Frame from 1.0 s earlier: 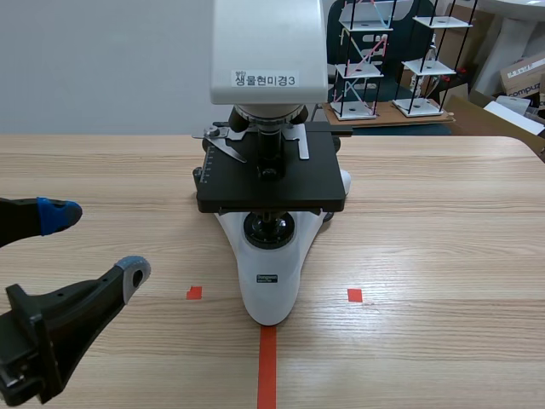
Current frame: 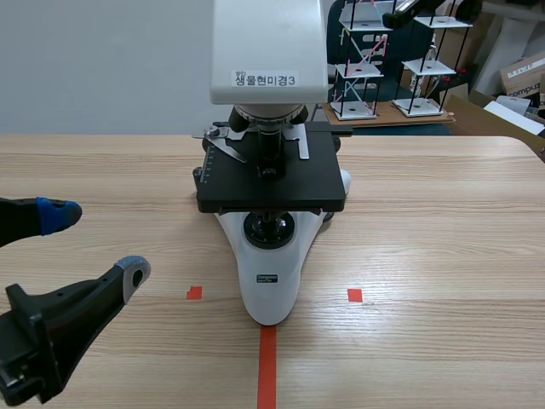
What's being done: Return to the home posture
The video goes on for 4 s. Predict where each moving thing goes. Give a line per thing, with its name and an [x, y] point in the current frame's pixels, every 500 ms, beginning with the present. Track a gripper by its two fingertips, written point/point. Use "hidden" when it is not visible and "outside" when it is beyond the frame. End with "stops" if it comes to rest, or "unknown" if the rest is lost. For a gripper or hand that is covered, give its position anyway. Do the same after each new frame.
right gripper: outside [478, 65]/[402, 102] [475, 118]/[398, 168] [469, 206]/[393, 277] [467, 209]/[392, 283] stops

